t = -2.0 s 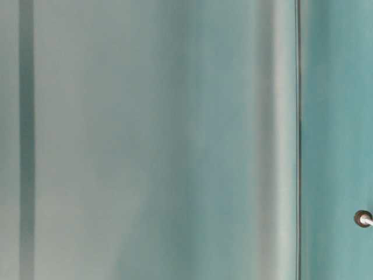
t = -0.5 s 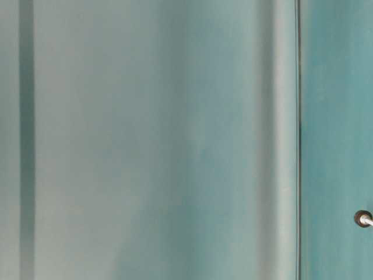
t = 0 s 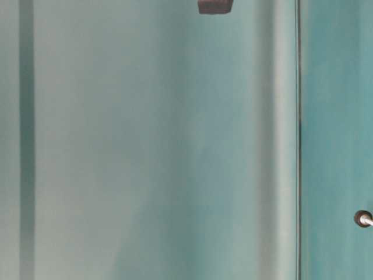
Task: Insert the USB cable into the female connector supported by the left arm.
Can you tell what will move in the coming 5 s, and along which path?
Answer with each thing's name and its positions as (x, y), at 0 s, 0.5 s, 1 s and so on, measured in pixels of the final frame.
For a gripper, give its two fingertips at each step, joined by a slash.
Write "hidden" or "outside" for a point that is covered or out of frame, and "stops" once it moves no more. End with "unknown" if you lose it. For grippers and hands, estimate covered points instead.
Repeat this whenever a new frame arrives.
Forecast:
black USB cable: hidden hidden hidden hidden hidden hidden hidden hidden hidden (367, 29) (365, 53)
right gripper: outside outside outside outside outside outside outside outside outside (370, 25)/(368, 23) (366, 65)/(364, 64)

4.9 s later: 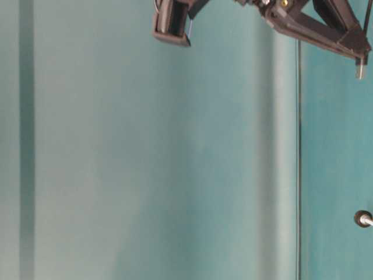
black USB cable: (364, 44) (367, 86) (370, 135) hidden hidden hidden hidden hidden hidden hidden hidden
right gripper: (365, 57)/(364, 55) (369, 98)/(367, 97) (372, 143)/(370, 141) outside outside outside outside outside outside outside outside

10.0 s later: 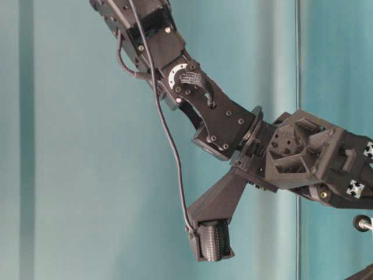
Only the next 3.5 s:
vise with black crank knob: (363, 223) (363, 224) (363, 225) (363, 223) (364, 217) (364, 215) (364, 215) hidden

